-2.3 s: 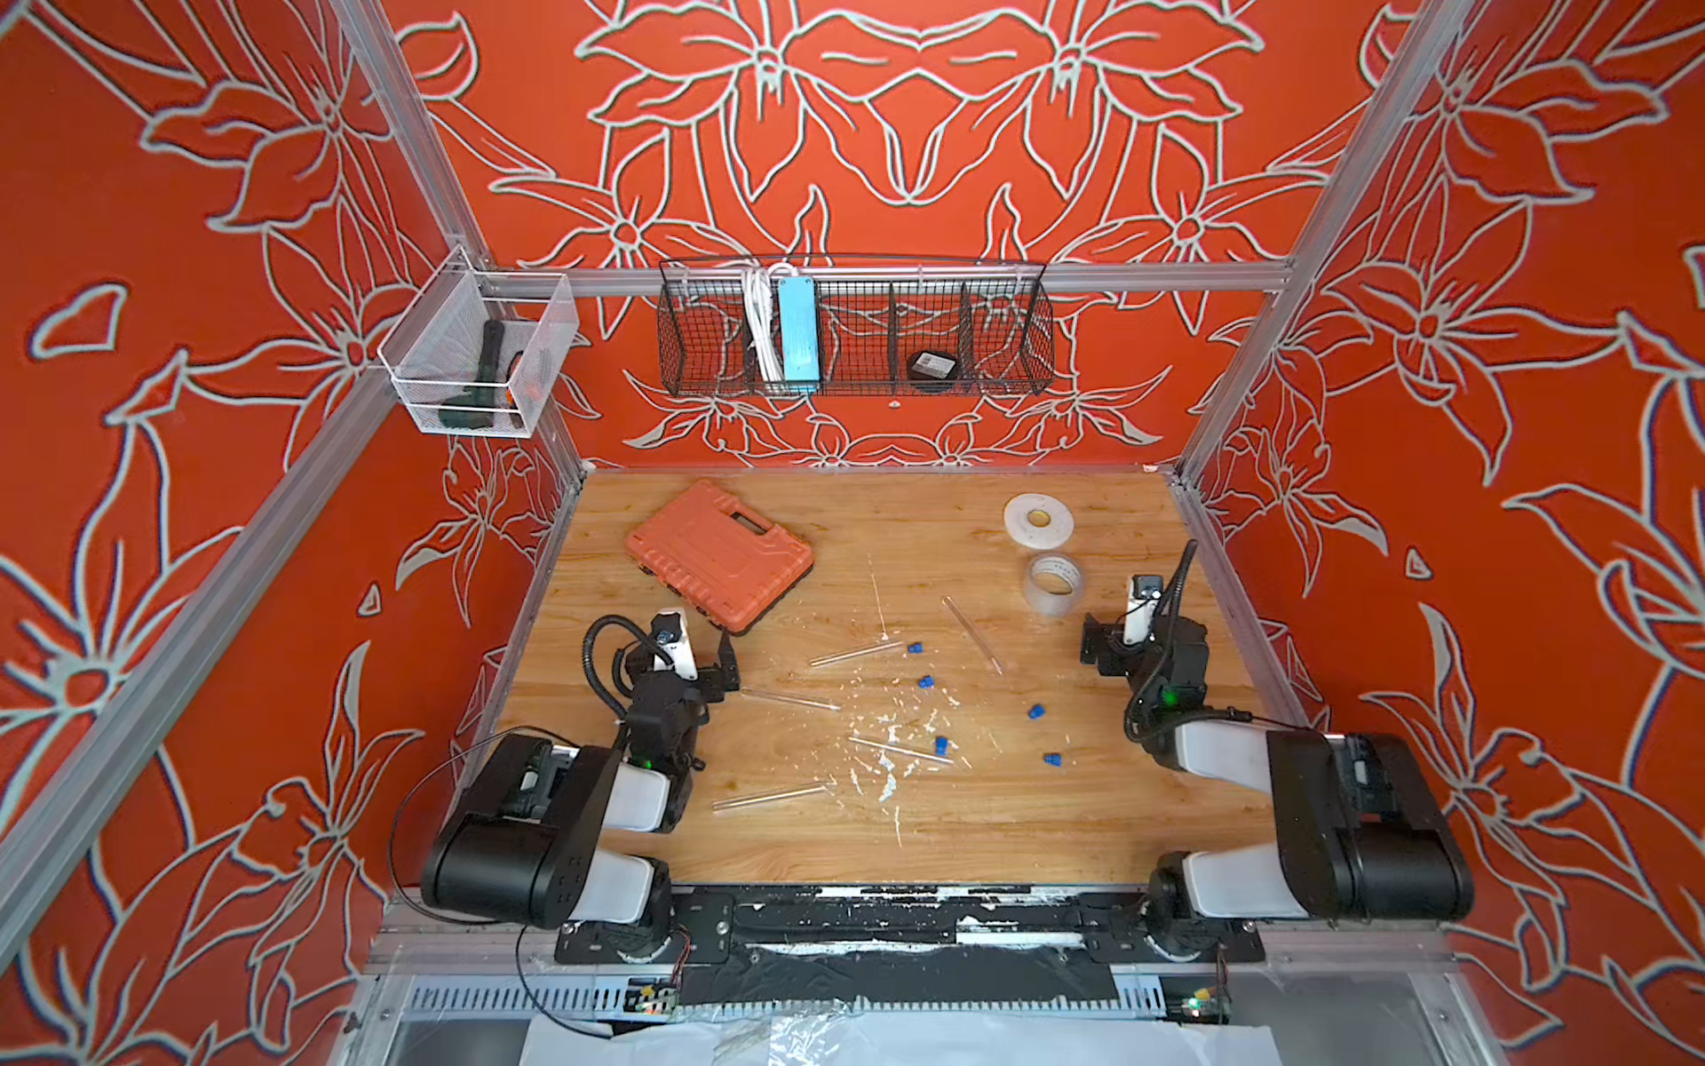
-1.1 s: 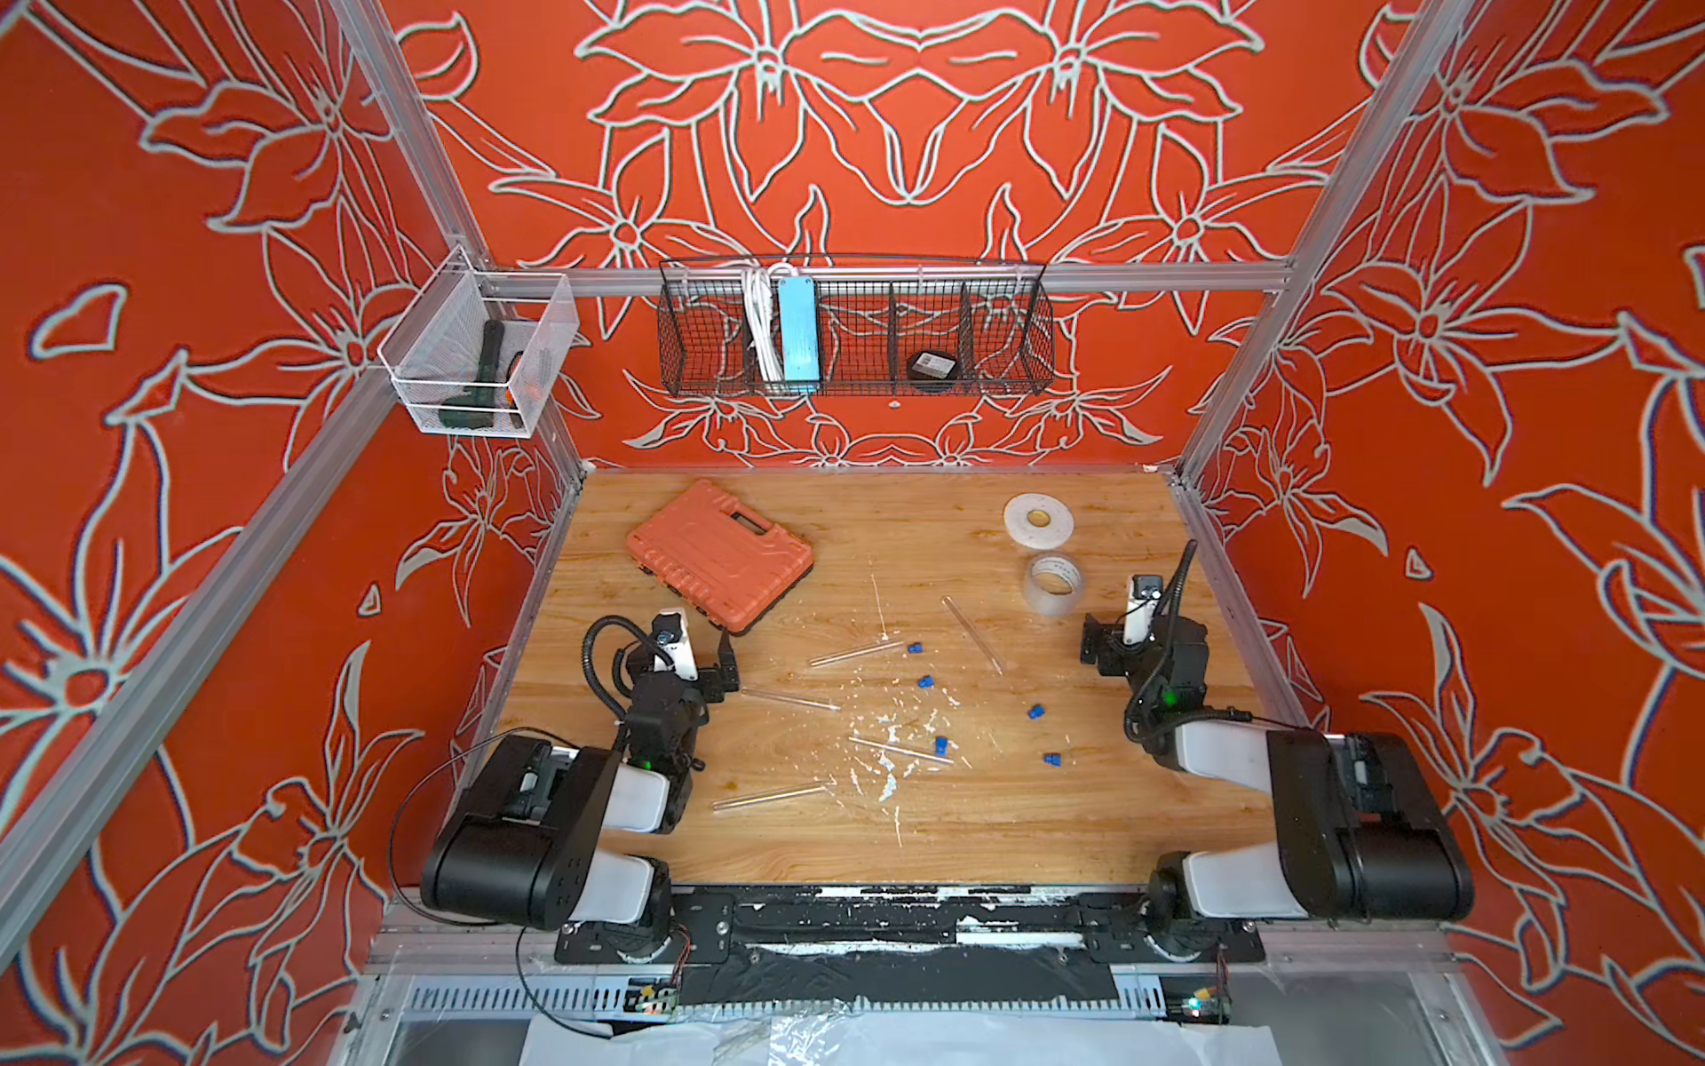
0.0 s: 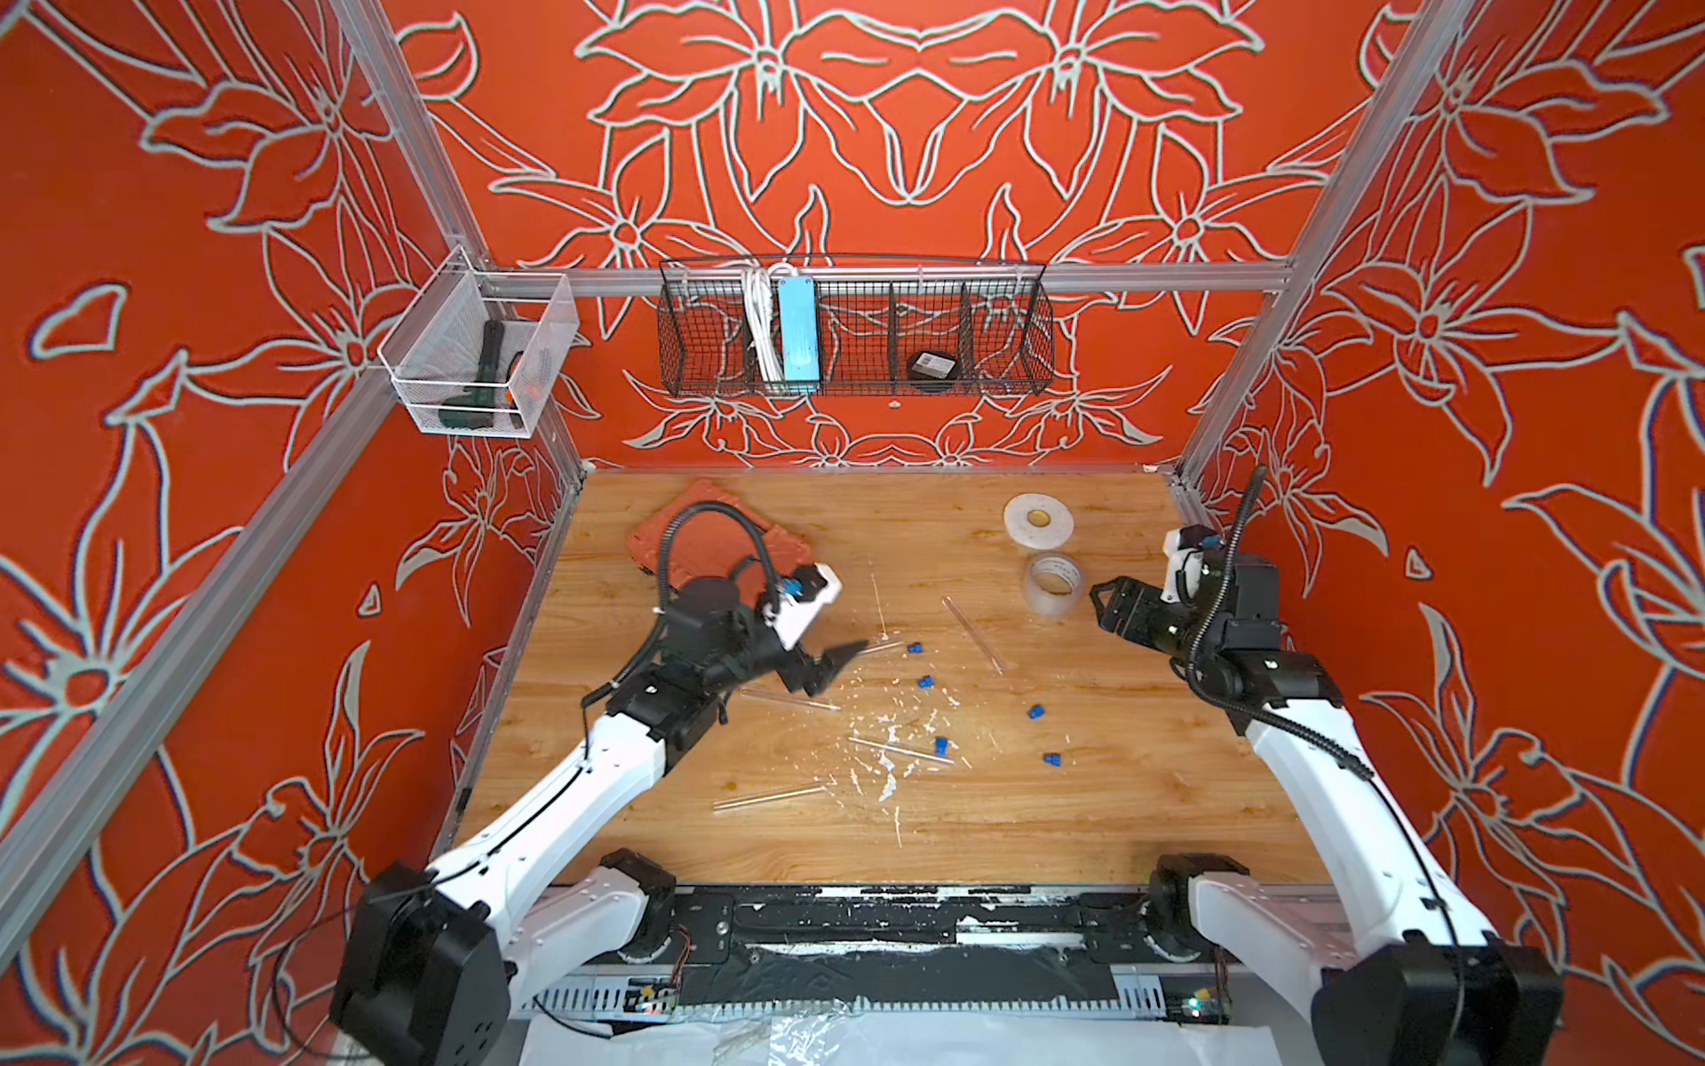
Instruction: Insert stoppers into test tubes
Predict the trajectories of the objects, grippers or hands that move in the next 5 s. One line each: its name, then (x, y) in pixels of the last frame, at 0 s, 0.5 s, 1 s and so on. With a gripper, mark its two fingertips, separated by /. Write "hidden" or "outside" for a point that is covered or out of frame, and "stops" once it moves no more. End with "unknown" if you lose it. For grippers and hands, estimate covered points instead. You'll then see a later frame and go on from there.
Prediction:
clear test tube: (903, 752) (903, 752) (903, 752) (903, 752) (903, 753) (903, 754) (898, 749) (898, 727) (898, 715) stops
left gripper: (869, 642)/(826, 626) (882, 789)/(877, 752) (884, 774)/(883, 741) (890, 768)/(890, 738) (891, 765)/(891, 744) (892, 762)/(892, 749) (882, 757)/(880, 744) (882, 737)/(879, 723) (882, 725)/(879, 712) stops
right gripper: (1090, 594)/(1106, 581) (1074, 621)/(1090, 608) (1076, 636)/(1092, 622) (1076, 642)/(1092, 632) (1075, 645)/(1091, 633) (1074, 648)/(1090, 634) (1059, 662)/(1072, 650) (992, 702)/(1001, 689) (945, 713)/(952, 700) (935, 706)/(938, 694) (932, 704)/(935, 693)

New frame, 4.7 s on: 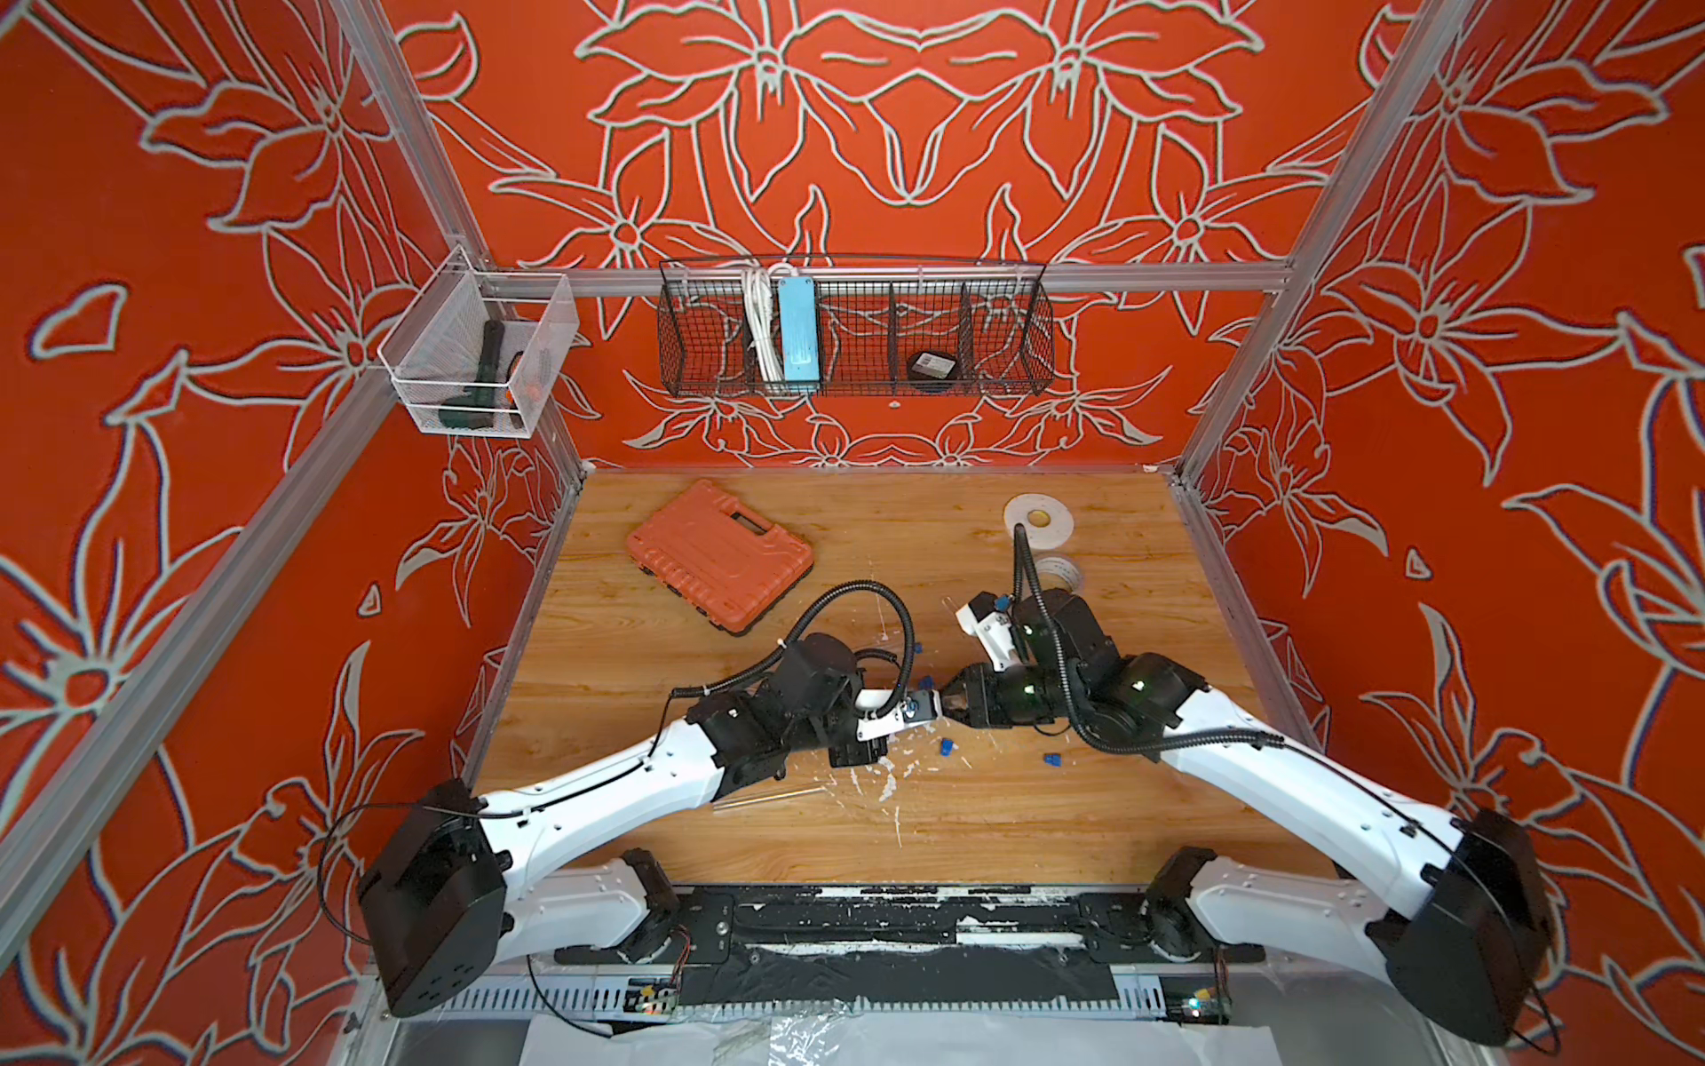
clear test tube: (895, 709) (895, 709) (885, 706) (881, 706) (881, 700) (865, 662) (858, 648) (858, 648) (862, 657) (866, 664) (871, 667)
left gripper: (882, 720)/(879, 706) (882, 720)/(879, 706) (874, 744)/(869, 685) (874, 747)/(867, 681) (871, 726)/(864, 689) (850, 682)/(843, 668) (842, 669)/(834, 656) (842, 669)/(834, 656) (842, 677)/(834, 664) stops
right gripper: (932, 704)/(935, 693) (932, 704)/(935, 693) (930, 704)/(932, 696) (926, 705)/(929, 697) (931, 698)/(935, 687) (970, 676)/(983, 663) (1010, 679)/(1023, 662) (1044, 693)/(1052, 672) (1069, 765)/(1071, 740) (1056, 770)/(1059, 746) (1052, 769)/(1055, 747)

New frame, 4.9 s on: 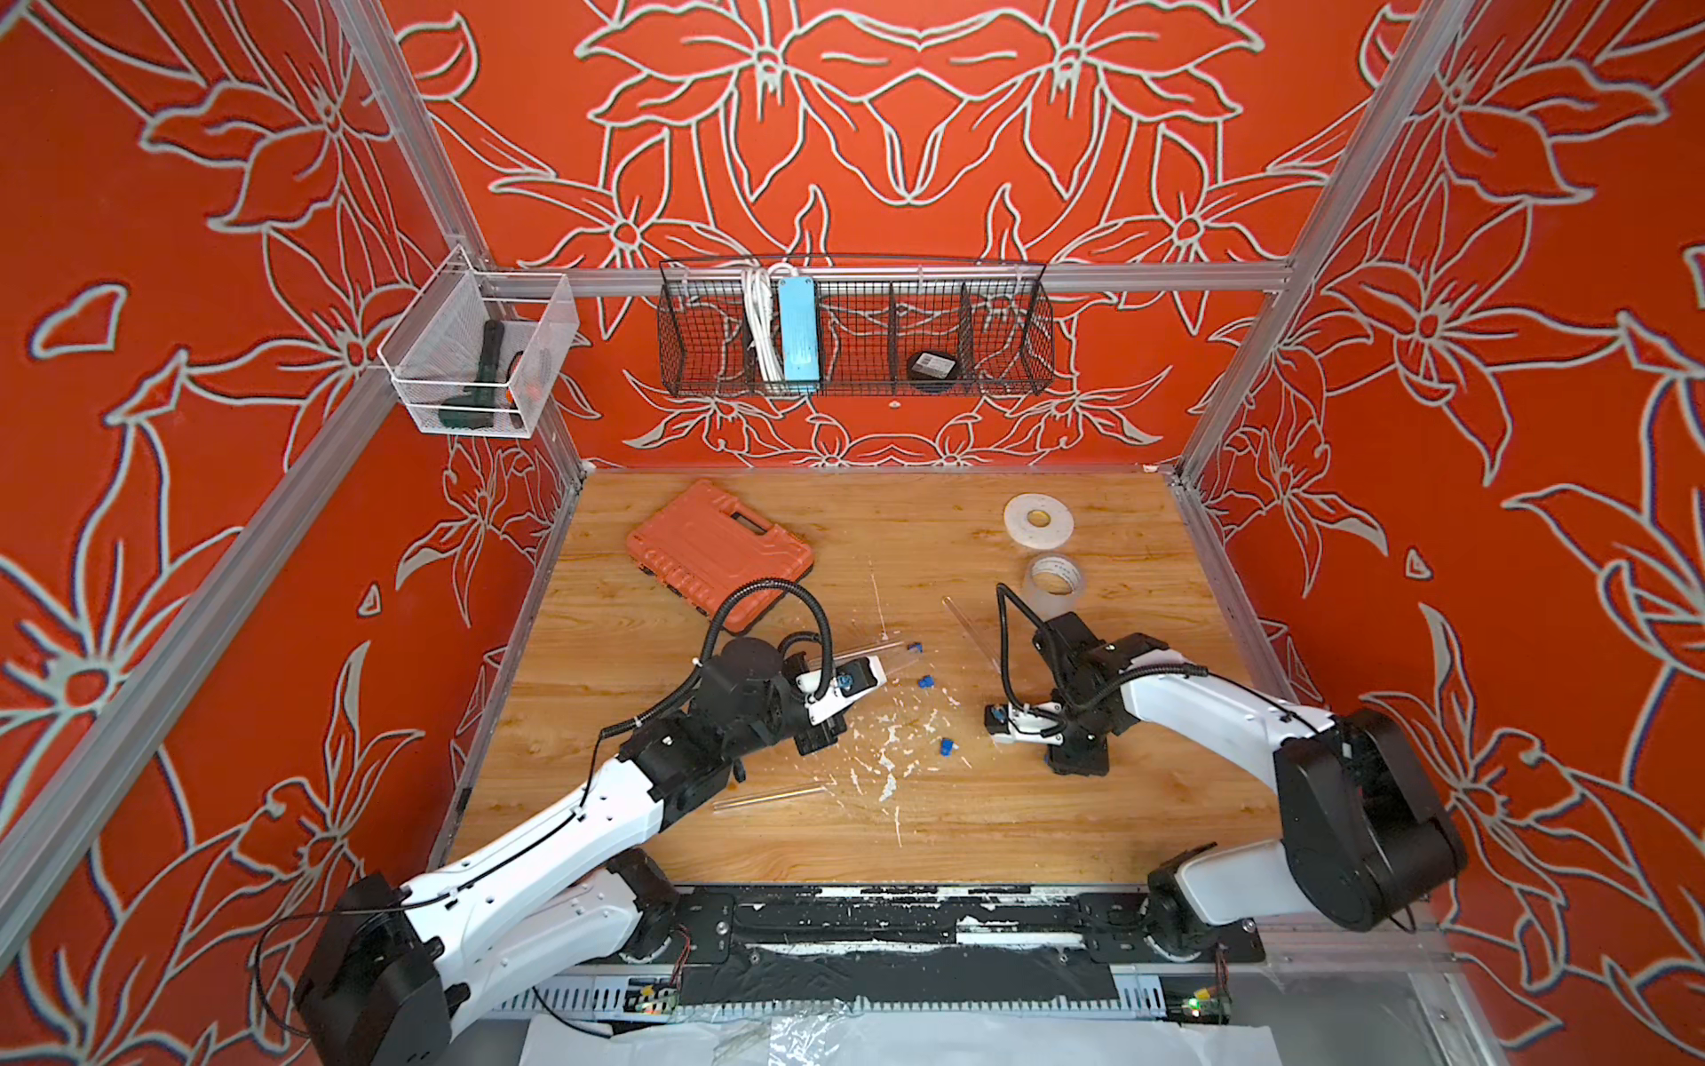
clear test tube: (871, 666) (874, 669) (874, 669) (882, 690) (890, 720) (896, 733) stops
blue stopper: (1052, 757) (1052, 757) (1050, 754) (1034, 752) (1002, 746) (984, 743) (966, 740) (952, 736) (949, 738) stops
left gripper: (847, 685)/(839, 672) (850, 688)/(842, 674) (850, 688)/(842, 674) (857, 707)/(852, 693) (863, 730)/(863, 717) (872, 738)/(872, 724) (875, 736)/(877, 723) stops
right gripper: (1052, 770)/(1055, 746) (1050, 765)/(1052, 752) (1047, 762)/(1050, 749) (1033, 760)/(1036, 747) (1002, 754)/(1004, 741) (984, 751)/(986, 737) (966, 748)/(969, 734) (952, 744)/(955, 731) (951, 748)/(954, 735) stops

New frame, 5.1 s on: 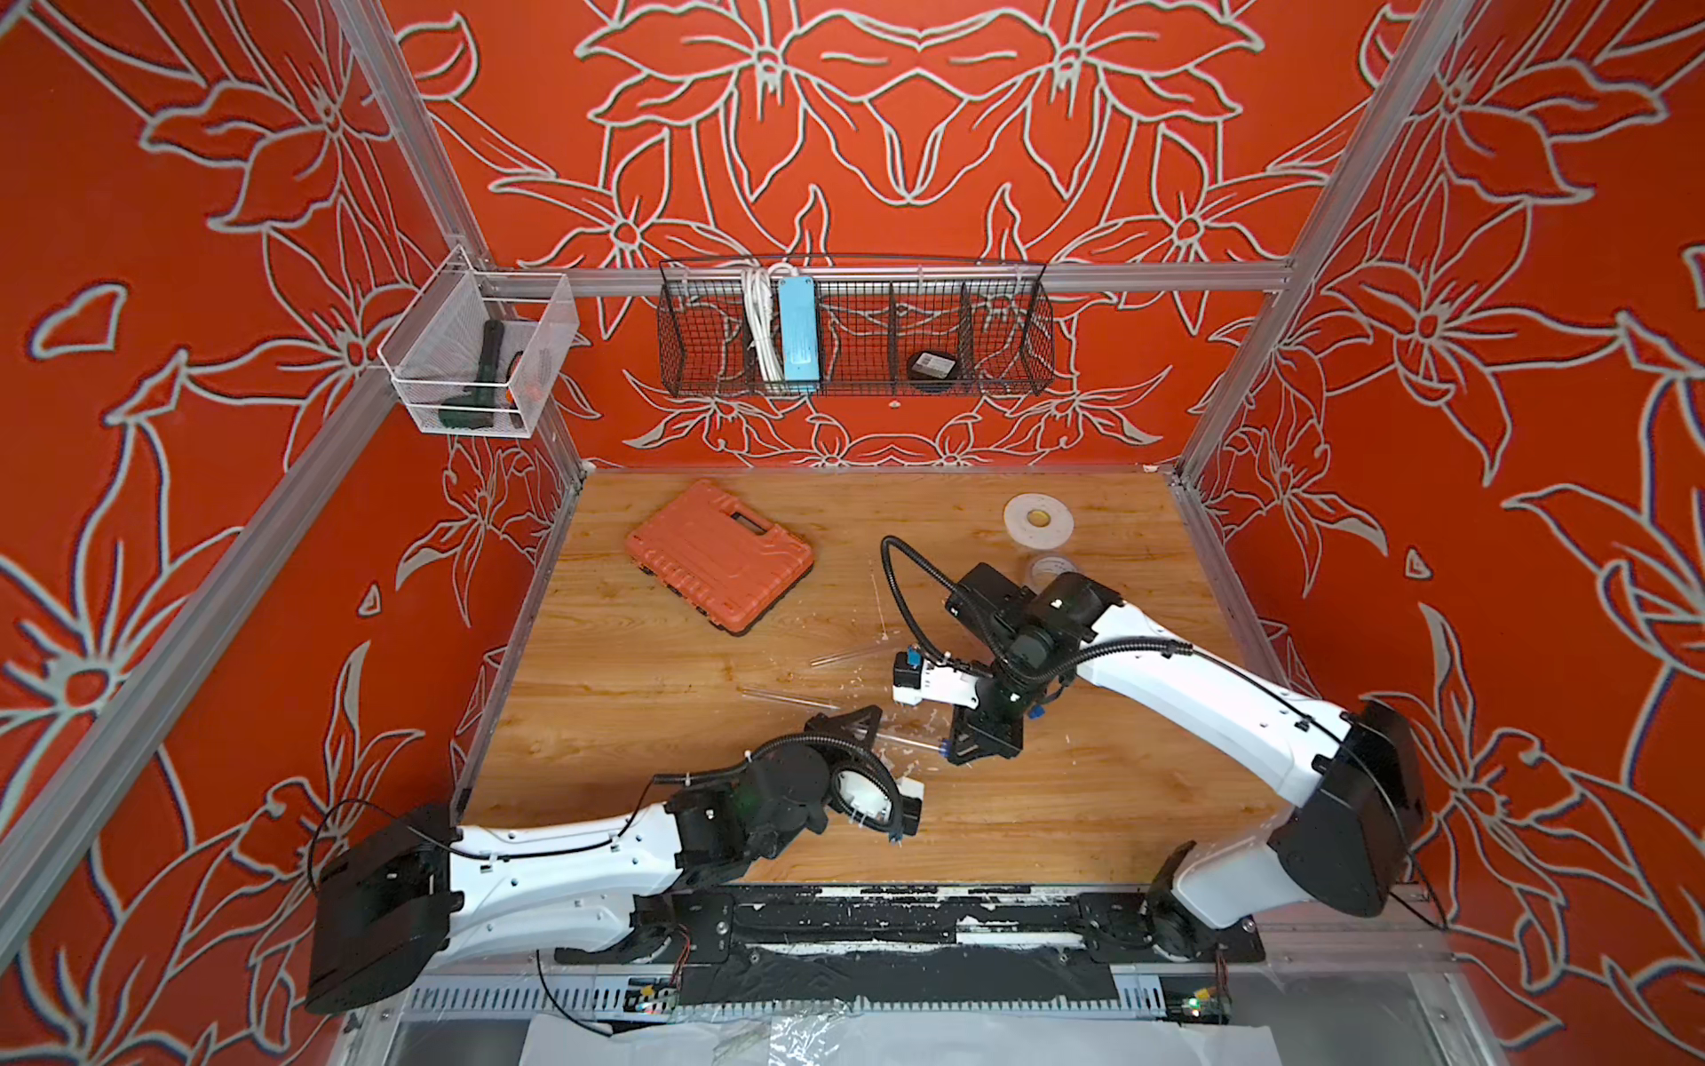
clear test tube: (892, 738) (890, 740) (890, 741) (893, 733) (896, 723) (900, 713) (889, 647) (875, 613) stops
blue stopper: (948, 752) (944, 752) (943, 752) (947, 739) (952, 723) (955, 714) (936, 634) (920, 595) stops
left gripper: (871, 730)/(879, 712) (867, 732)/(877, 714) (868, 733)/(879, 714) (868, 731)/(874, 714) (866, 729)/(868, 714) (866, 721)/(863, 708) (868, 662)/(863, 649) (861, 627)/(856, 614) (858, 620)/(849, 604) (850, 647)/(838, 626) (836, 686)/(822, 660)
right gripper: (948, 760)/(951, 746) (944, 760)/(947, 746) (943, 760)/(946, 746) (966, 728)/(973, 715) (995, 688)/(1007, 676) (1026, 664)/(1042, 653) (1030, 673)/(1046, 662) stops

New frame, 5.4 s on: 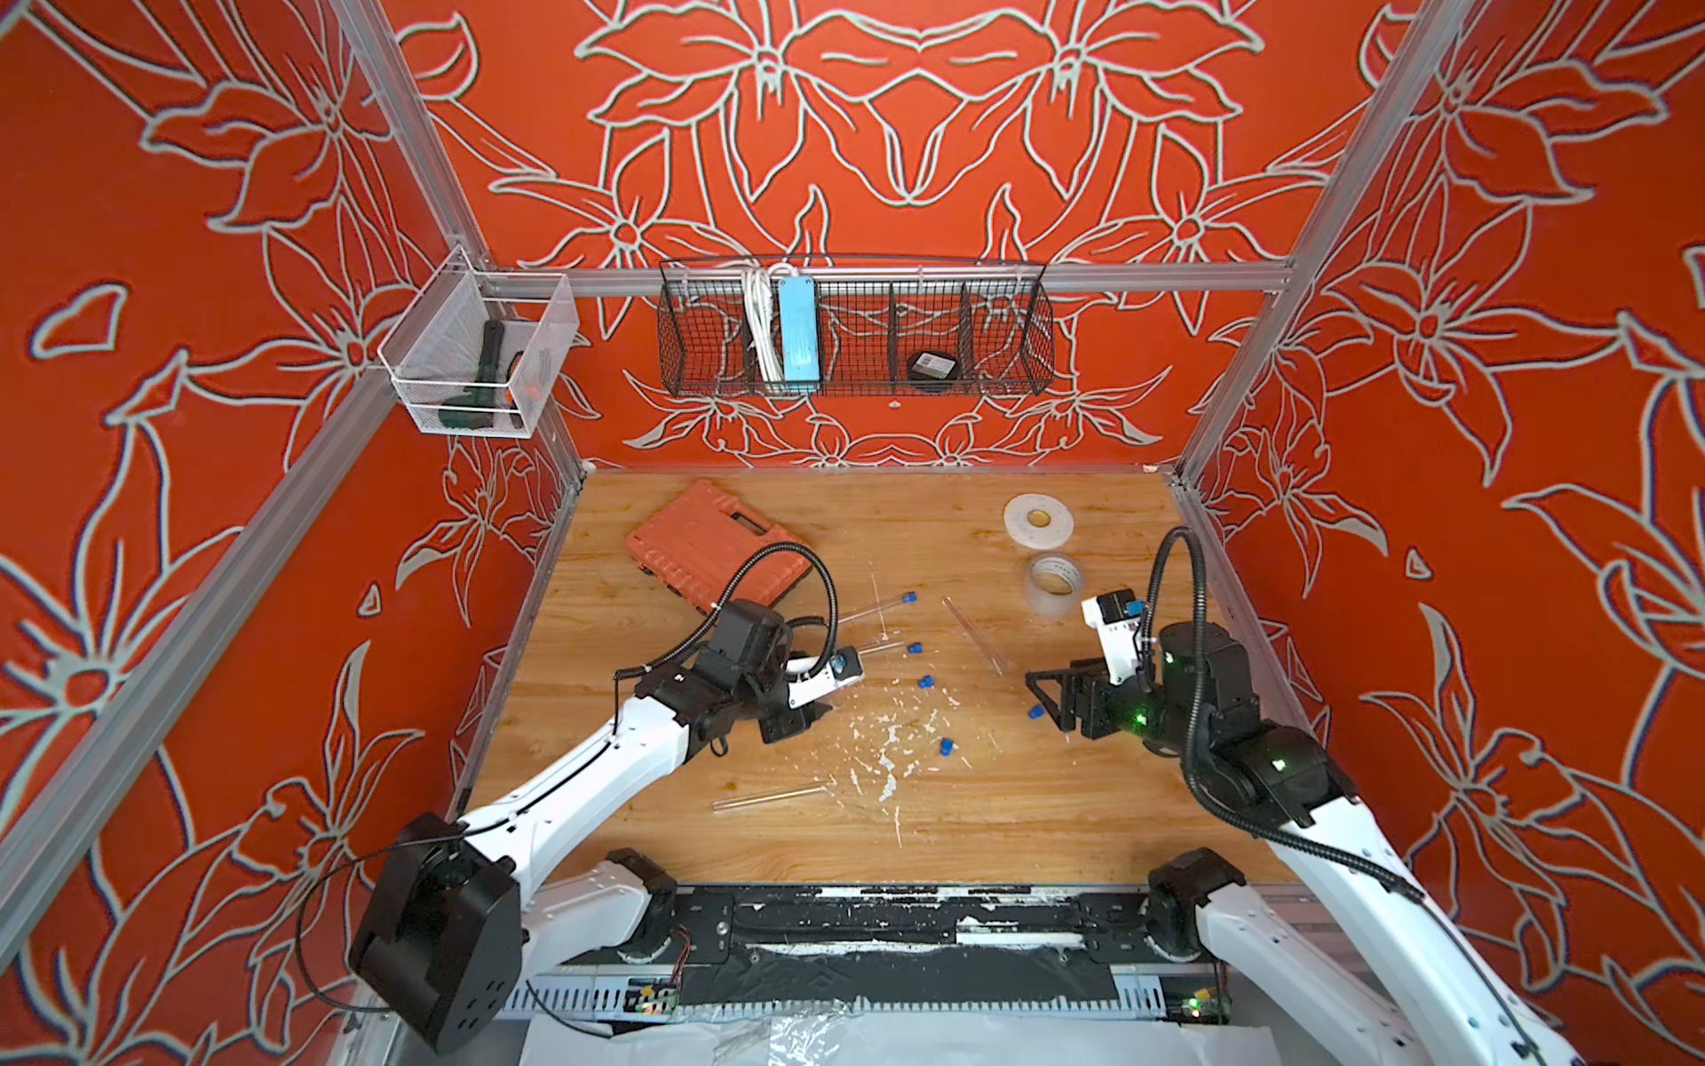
clear test tube: (770, 797) (770, 797) (770, 797) (770, 797) (777, 794) (795, 772) (843, 720) (859, 709) stops
left gripper: (826, 714)/(810, 685) (786, 791)/(776, 761) (771, 812)/(763, 783) (770, 809)/(764, 789) (772, 805)/(767, 792) (788, 785)/(782, 772) (830, 735)/(825, 722) (846, 727)/(840, 714) stops
right gripper: (1023, 680)/(1039, 669) (1021, 677)/(1037, 667) (1020, 677)/(1036, 666) (1020, 677)/(1036, 666) (1020, 677)/(1036, 666) (1020, 682)/(1036, 671) (981, 695)/(995, 683) (921, 700)/(932, 685) (898, 701)/(904, 685) stops

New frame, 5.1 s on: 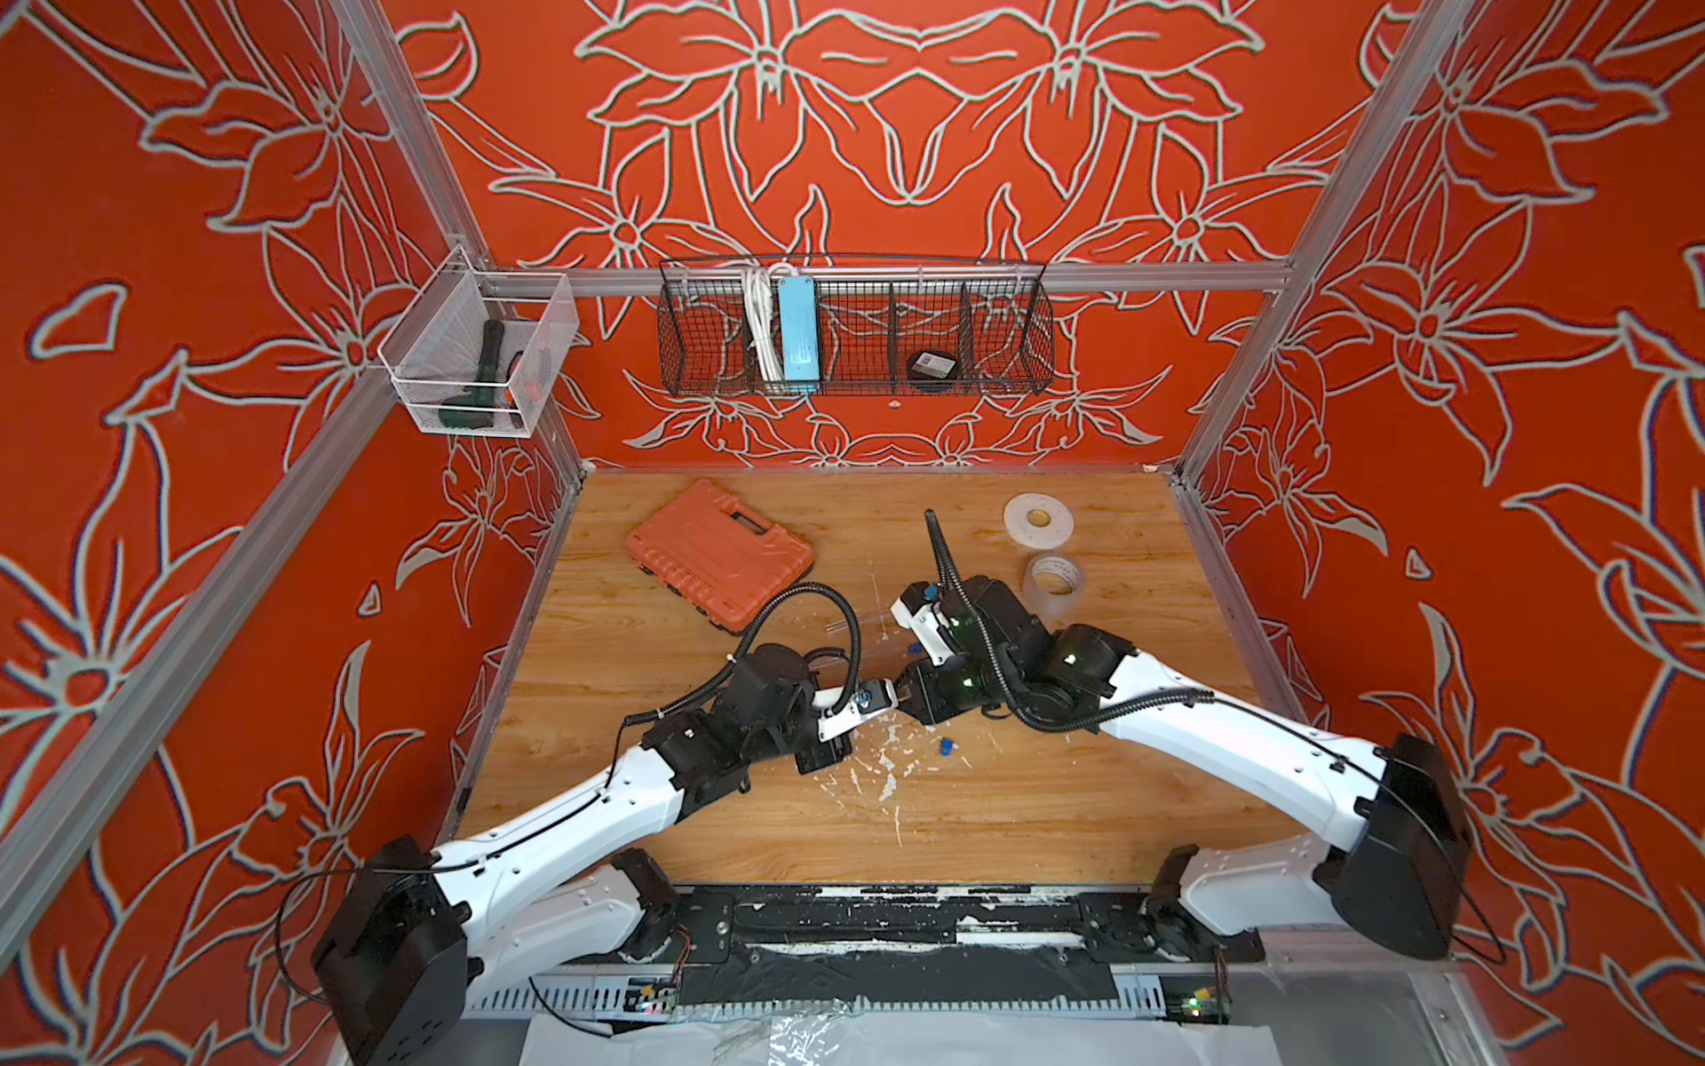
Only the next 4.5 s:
clear test tube: (861, 706) (858, 698) (885, 698) (887, 701) (883, 701) (882, 699) (879, 685) (869, 666) (863, 664) (844, 672)
left gripper: (847, 728)/(842, 714) (852, 736)/(828, 677) (879, 730)/(863, 677) (887, 752)/(874, 690) (874, 723)/(870, 696) (869, 712)/(869, 698) (857, 702)/(854, 689) (839, 688)/(834, 674) (834, 685)/(828, 672) (818, 698)/(810, 685)
right gripper: (890, 696)/(892, 685) (892, 688)/(895, 677) (930, 693)/(932, 685) (932, 696)/(935, 688) (915, 696)/(918, 686) (904, 697)/(910, 683) (956, 676)/(968, 661) (1020, 666)/(1036, 653) (1020, 704)/(1036, 685) (991, 778)/(1002, 754)

